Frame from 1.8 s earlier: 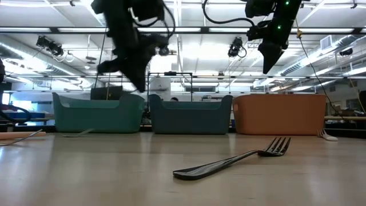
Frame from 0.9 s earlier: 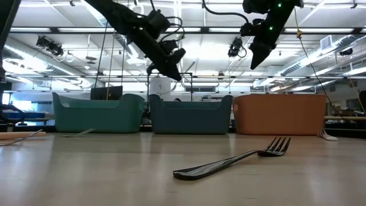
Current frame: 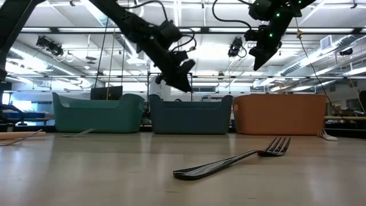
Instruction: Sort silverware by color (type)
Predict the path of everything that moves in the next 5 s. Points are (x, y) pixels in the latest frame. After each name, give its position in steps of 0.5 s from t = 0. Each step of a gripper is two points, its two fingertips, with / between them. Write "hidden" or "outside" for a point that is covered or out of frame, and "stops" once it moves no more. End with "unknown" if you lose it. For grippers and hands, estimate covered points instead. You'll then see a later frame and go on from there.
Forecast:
white-handled fork: (327, 136) (327, 136) (327, 136) (327, 136) (327, 136) (327, 136) (328, 136) (337, 137) (344, 132) (339, 115) (272, 59)
robot's left gripper: (188, 91)/(192, 91) (178, 74)/(180, 73) (161, 80)/(162, 79) (165, 77)/(165, 76) (169, 74)/(169, 72) (175, 72)/(175, 71) (176, 72)/(176, 70) (177, 72)/(177, 70) (176, 72)/(177, 70) (176, 73)/(176, 72) (197, 64)/(198, 61)
robot's right gripper: (255, 70)/(257, 68) (264, 72)/(266, 71) (286, 81)/(292, 82) (308, 99)/(316, 99) (322, 120)/(333, 119) (324, 134)/(335, 135) (319, 137)/(331, 137) (327, 142)/(333, 141) (331, 132)/(332, 132) (316, 116)/(316, 116) (246, 57)/(246, 57)

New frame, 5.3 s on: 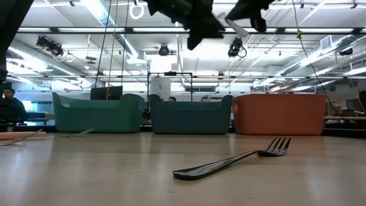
white-handled fork: (233, 25) (234, 15) (230, 13) (227, 12) (210, 28) (159, 60) (113, 78) (109, 87) hidden hidden hidden
robot's left gripper: (223, 37)/(224, 31) (229, 14)/(229, 7) (231, 8)/(231, 1) (231, 7)/(231, 4) (221, 22)/(221, 20) (164, 60)/(164, 58) (118, 80)/(119, 80) (112, 89)/(113, 88) (110, 88)/(112, 88) (120, 64)/(121, 61) (122, 45)/(121, 41)
robot's right gripper: (227, 19)/(227, 19) (229, 6)/(229, 6) (225, 6)/(225, 6) (224, 7)/(224, 7) (226, 12)/(228, 15) (232, 21)/(234, 23) (237, 28)/(239, 29) (238, 29)/(241, 30) (235, 26)/(238, 29) (217, 11)/(217, 16) (260, 31)/(264, 37)

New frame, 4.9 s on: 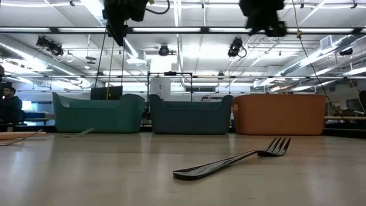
dark metal fork: hidden hidden hidden hidden hidden hidden hidden hidden (309, 77) (236, 43) (220, 25)
robot's left gripper: (121, 47)/(121, 43) (123, 43)/(121, 38) (125, 43)/(123, 38) (128, 43)/(126, 38) (129, 43)/(127, 38) (129, 43)/(127, 38) (129, 43)/(127, 38) (127, 43)/(126, 38) (136, 42)/(135, 38) (174, 25)/(175, 19) (203, 1)/outside
robot's right gripper: (245, 26)/(248, 32) (294, 33)/(302, 36) (355, 53)/outside outside outside outside outside outside (308, 78)/(308, 78) (239, 46)/(239, 46) (219, 26)/(219, 26)

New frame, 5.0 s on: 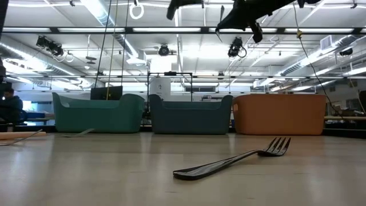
dark metal fork: (220, 25) (217, 30) (214, 36) (212, 42) (194, 59) (185, 84) (184, 94) hidden hidden hidden hidden
robot's left gripper: (203, 1)/outside (214, 21)/(217, 14) (220, 35)/(223, 29) (217, 35)/(217, 35) (203, 54)/(203, 54) (194, 82)/(194, 82) (195, 82)/(195, 82) (180, 74)/(182, 74) (127, 60)/(128, 57) (94, 79)/(95, 76) (51, 111)/(53, 110)
robot's right gripper: (219, 26)/(219, 26) (218, 30)/(218, 30) (216, 36)/(216, 36) (215, 39)/(215, 40) (216, 41)/(219, 45) (219, 45)/(222, 49) (219, 46)/(222, 50) (220, 49)/(223, 53) stops

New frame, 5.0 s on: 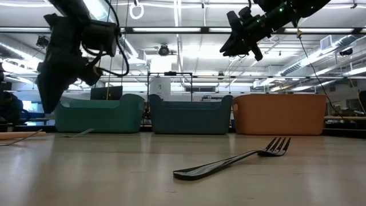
orange-handled fork: (41, 134) (41, 134) (38, 134) (81, 108) (131, 77) (166, 59) (192, 49) (212, 41) (220, 45) (246, 67) (268, 91)
robot's left gripper: (49, 113)/(51, 112) (54, 127)/(57, 126) (41, 139)/(45, 139) (43, 138)/(44, 138) (134, 81)/(134, 80) (182, 46)/(182, 45) (210, 35)/(211, 34) (214, 35)/(215, 34) (213, 36)/(215, 33) (199, 43)/(201, 38) (148, 66)/(149, 62)
robot's right gripper: (220, 50)/(223, 54) (220, 50)/(223, 54) (220, 50)/(223, 54) (219, 49)/(222, 53) (218, 34)/(220, 40) (218, 41)/(220, 47) (211, 47)/(215, 53) (208, 44)/(212, 50) (210, 45)/(211, 47) (248, 72)/(249, 72) (272, 98)/(273, 97)

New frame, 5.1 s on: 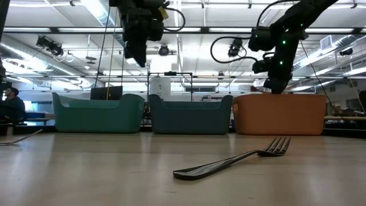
white-handled fork: (14, 141) (14, 141) (14, 141) (14, 141) (14, 141) (14, 141) (14, 141) (14, 141) (13, 141) (40, 125) (87, 98)
robot's left gripper: (144, 67)/(145, 63) (117, 71)/(116, 67) (101, 64)/(100, 59) (46, 74)/(46, 69) (1, 108)/(0, 105) outside outside outside outside (9, 119)/(9, 119) (98, 94)/(98, 93)
robot's right gripper: (273, 99)/(274, 98) (274, 102)/(276, 99) (277, 96)/(279, 92) (270, 94)/(272, 90) (264, 91)/(267, 88) (264, 91)/(267, 88) (264, 91)/(267, 88) (264, 91)/(267, 88) (264, 91)/(267, 88) (264, 91)/(268, 88) (261, 91)/(264, 88)

